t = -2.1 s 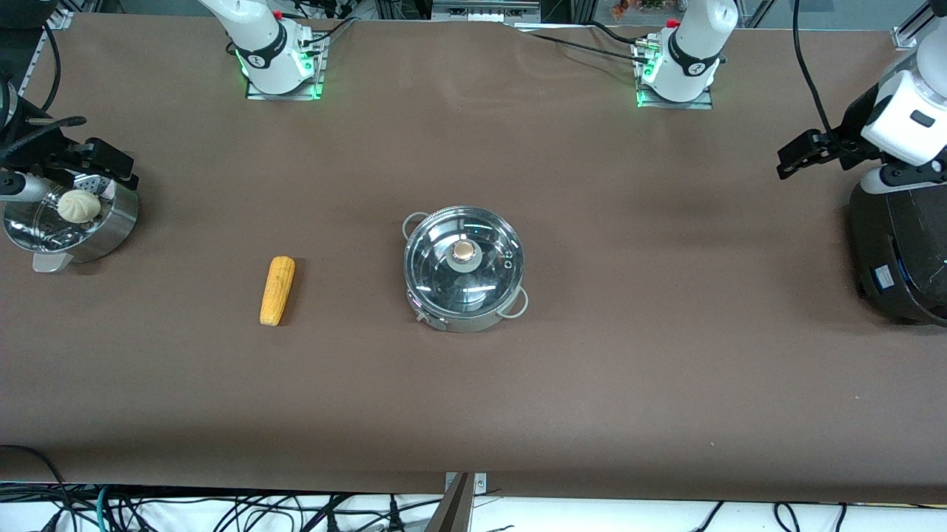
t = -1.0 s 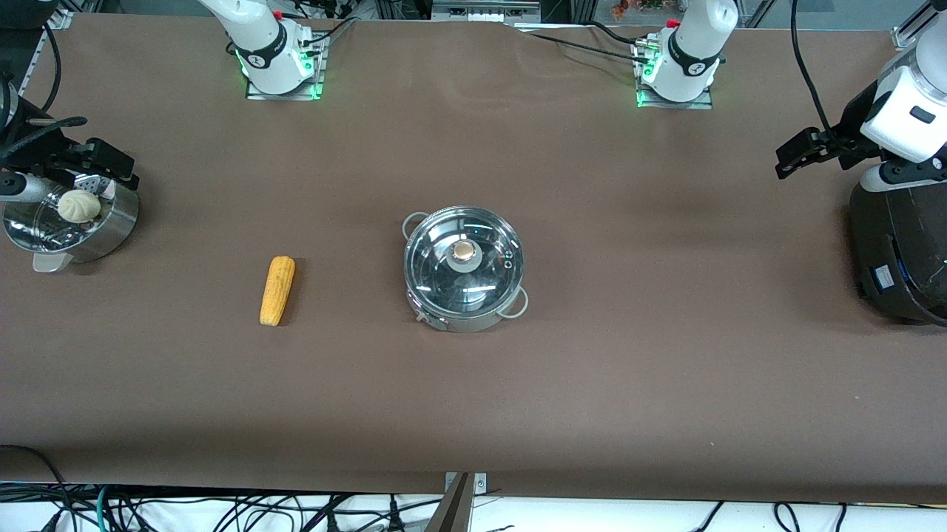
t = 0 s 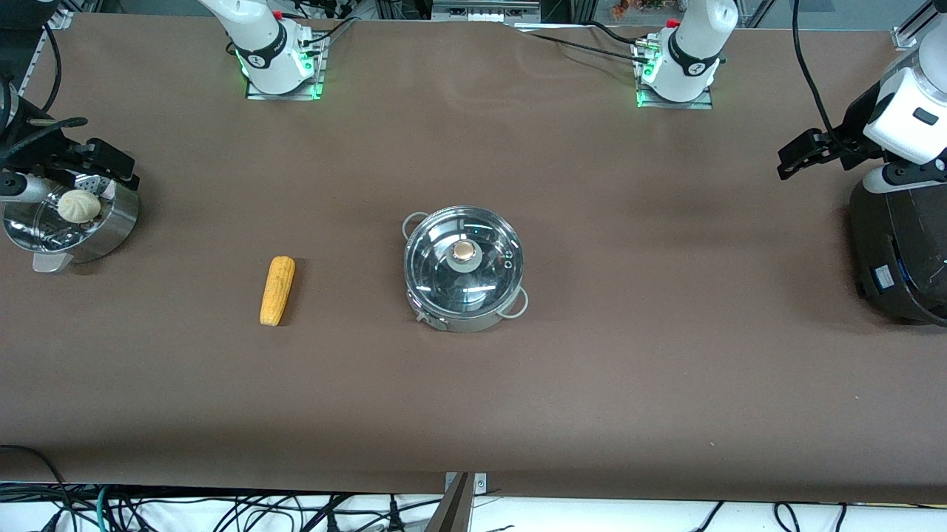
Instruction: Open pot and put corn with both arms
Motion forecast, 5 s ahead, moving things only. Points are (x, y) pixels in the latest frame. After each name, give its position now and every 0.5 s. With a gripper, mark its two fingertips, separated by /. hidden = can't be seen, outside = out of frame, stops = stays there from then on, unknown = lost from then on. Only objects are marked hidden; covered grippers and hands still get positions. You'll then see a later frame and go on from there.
yellow corn cob: (277, 290) (277, 290) (277, 290) (277, 290) (277, 290) (277, 290) (277, 290) (273, 289) (268, 287) (263, 285) (259, 276)
robot's left gripper: (782, 173)/(841, 165) (781, 172)/(840, 166) (780, 173)/(840, 167) (738, 184)/(793, 181) (627, 207)/(676, 203) (510, 228)/(556, 220) (455, 248)/(498, 238) (439, 259)/(481, 247) (439, 264)/(477, 252) (448, 263)/(473, 255) (450, 260)/(473, 253)
robot's right gripper: (76, 184)/(134, 185) (79, 186)/(137, 187) (80, 185)/(138, 186) (106, 185)/(161, 185) (193, 244)/(239, 246) (233, 271)/(272, 282) (255, 280)/(293, 289) (259, 286)/(294, 293) (268, 290)/(285, 293) (255, 288)/(268, 291) (252, 275)/(267, 278)

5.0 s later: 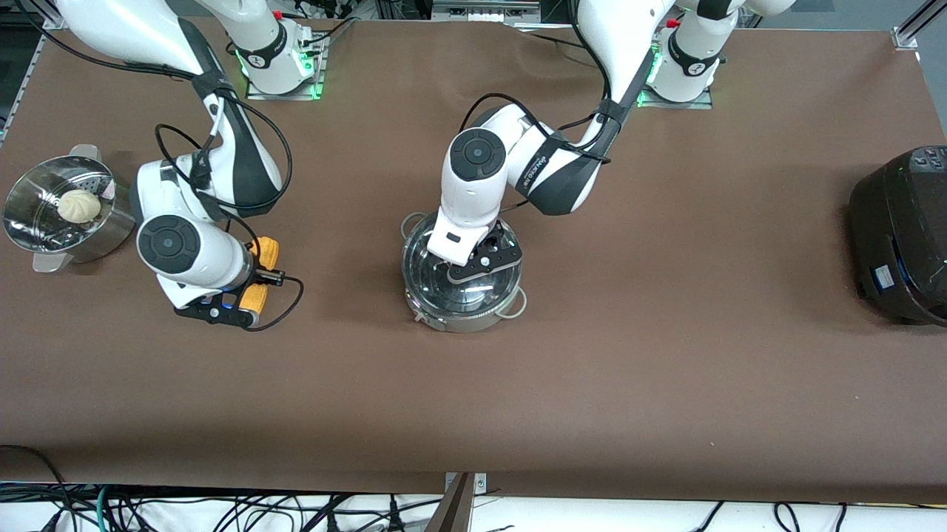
yellow corn cob: (259, 276) (273, 261) (359, 256) (398, 258) (433, 260) (459, 263) stops
glass pot lid with knob: (462, 263) (482, 244) (621, 256) (649, 265) (668, 273) (682, 279) stops
robot's left gripper: (450, 260)/(473, 253) (473, 237)/(498, 230) (616, 255)/(642, 252) (694, 282)/(715, 285) (679, 277)/(699, 279) (670, 260)/(708, 266) (736, 235)/(781, 242) (789, 196)/(847, 208) (782, 190)/(843, 205) stops
robot's right gripper: (252, 275)/(267, 278) (274, 258)/(288, 262) (352, 254)/(366, 259) (447, 255)/(460, 260) (449, 258)/(461, 263) (442, 261)/(472, 273) (366, 256)/(409, 275) (193, 251)/(246, 265) (103, 209)/(158, 215) (96, 199)/(147, 203) (79, 192)/(133, 194)

